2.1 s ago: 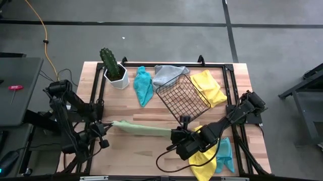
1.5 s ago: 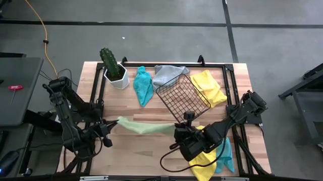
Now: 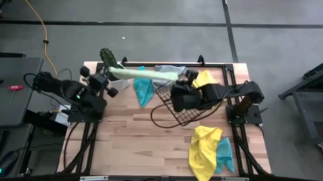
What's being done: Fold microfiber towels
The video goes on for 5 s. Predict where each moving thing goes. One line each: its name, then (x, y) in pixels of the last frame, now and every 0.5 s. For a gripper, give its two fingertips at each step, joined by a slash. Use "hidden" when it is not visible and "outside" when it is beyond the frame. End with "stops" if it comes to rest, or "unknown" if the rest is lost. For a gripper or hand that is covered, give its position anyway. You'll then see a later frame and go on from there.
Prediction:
light green towel: (144, 74) (154, 101) (152, 115) (148, 129) (145, 135) (144, 137) (141, 145) (141, 141) (141, 138) stops
robot's left gripper: (111, 70)/(111, 70) (123, 97)/(123, 97) (126, 119)/(126, 119) (122, 135)/(122, 135) (119, 151)/(119, 151) (116, 153)/(116, 153) (114, 158)/(114, 158) (115, 138)/(115, 138) (114, 134)/(114, 134) (114, 134)/(114, 134) (111, 131)/(113, 134)
robot's right gripper: (177, 82)/(177, 82) (178, 112)/(178, 112) (173, 127)/(173, 127) (173, 137)/(173, 137) (172, 145)/(172, 145) (172, 152)/(172, 152) (167, 156)/(167, 156) (167, 136)/(167, 136) (168, 133)/(168, 133) (168, 132)/(168, 132) (167, 133)/(170, 129)

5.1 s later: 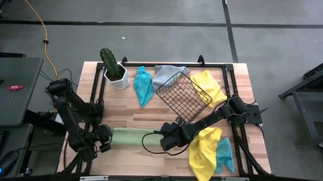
light green towel: (140, 136) (140, 137) (140, 137) (140, 137) (140, 137) (140, 137) (140, 137) (144, 136) (150, 136) (147, 135) (144, 135)
robot's left gripper: (110, 128)/(112, 133) (115, 133)/(116, 139) (115, 133)/(114, 139) (115, 133)/(114, 139) (115, 133)/(114, 139) (115, 133)/(114, 139) (115, 133)/(114, 139) (115, 134)/(114, 139) (118, 134)/(117, 138) (121, 140)/(121, 140) (122, 139)/(122, 139)
robot's right gripper: (165, 133)/(169, 128) (175, 142)/(179, 136) (167, 139)/(172, 136) (165, 139)/(170, 136) (173, 137)/(179, 134) (167, 139)/(172, 137) (164, 140)/(169, 138) (167, 137)/(167, 137) (177, 134)/(177, 133) (173, 136)/(173, 136) (161, 136)/(161, 136)

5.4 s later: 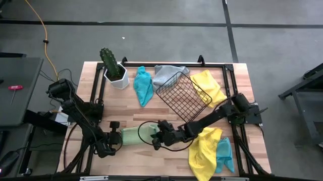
light green towel: (142, 134) (138, 135) stops
robot's left gripper: (123, 138)/(123, 138) (123, 138)/(123, 138) (123, 138)/(123, 138) (123, 138)/(123, 138) (123, 137)/(123, 137) (123, 138)/(123, 138) (118, 133)/(118, 133) (128, 139)/(128, 139) (131, 136)/(131, 136) (128, 132)/(128, 132) (128, 133)/(128, 133)
robot's right gripper: (151, 135)/(151, 135) (141, 137)/(141, 137) (132, 134)/(132, 134) (130, 137)/(130, 137) (130, 138)/(130, 137) (126, 139)/(129, 135) (137, 135)/(139, 128) (142, 138)/(144, 132) (147, 138)/(148, 131) (147, 140)/(149, 133) (149, 137)/(153, 135)

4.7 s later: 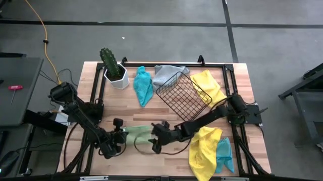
light green towel: (138, 135) (137, 135) (137, 135) (137, 135) (136, 135) (150, 115) (161, 98) (166, 84) (174, 75) (175, 77) (184, 87)
black wire basket: (184, 98) (184, 98) (184, 98) (184, 98) (184, 98) (184, 98) (184, 98) (189, 95) stops
robot's left gripper: (128, 133)/(128, 133) (127, 133)/(127, 133) (127, 132)/(127, 132) (127, 132)/(127, 132) (128, 138)/(128, 138) (125, 143)/(125, 143) stops
robot's right gripper: (149, 139)/(152, 134) (149, 135)/(154, 133) (146, 137)/(150, 136) (144, 136)/(148, 134) (147, 134)/(147, 134) (163, 108)/(163, 108) (169, 93)/(169, 93) (178, 80)/(178, 80) (183, 73)/(183, 73) (188, 81)/(188, 81) (189, 86)/(189, 86)

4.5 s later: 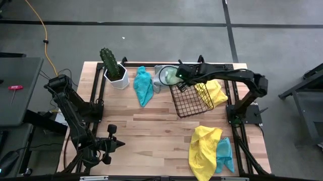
light green towel: (175, 77) (184, 87) (185, 87) stops
yellow towel: (204, 151) (204, 151) (204, 151) (204, 151) (204, 151) (204, 151) (204, 151) (204, 151) (204, 151) (195, 147) (174, 137)
teal towel: (222, 155) (222, 155) (222, 155) (222, 155) (222, 155) (222, 155) (222, 155) (222, 155) (222, 155) (213, 155) (193, 153)
robot's right gripper: (188, 81)/(188, 81) (189, 86)/(189, 86) (191, 83)/(191, 83) (190, 83)/(193, 82) (189, 81)/(194, 78) (179, 140)/(182, 134) (190, 172)/(194, 166) (192, 179)/(198, 176) (194, 177)/(200, 174) (185, 167)/(186, 167) (150, 135)/(150, 135)

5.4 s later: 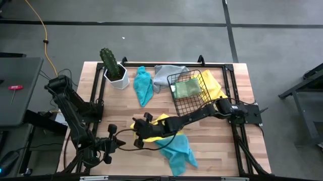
teal towel: (177, 152) (176, 152) (175, 152) (174, 151) (174, 151) (174, 151) (183, 153) (198, 156) (210, 156) (213, 149) (212, 141)
robot's left gripper: (126, 143)/(126, 143) (131, 136)/(131, 141) (133, 129)/(134, 138) (131, 125)/(133, 132) (132, 130)/(132, 131) (128, 130)/(128, 131) stops
robot's right gripper: (132, 129)/(132, 129) (132, 124)/(132, 124) (131, 122)/(131, 122) (131, 122)/(131, 122) (131, 126)/(131, 126) (155, 142)/(157, 137) (163, 150)/(164, 147) (198, 151)/(198, 151) (202, 153)/(202, 153) (218, 135)/(218, 135) (197, 133)/(197, 132)

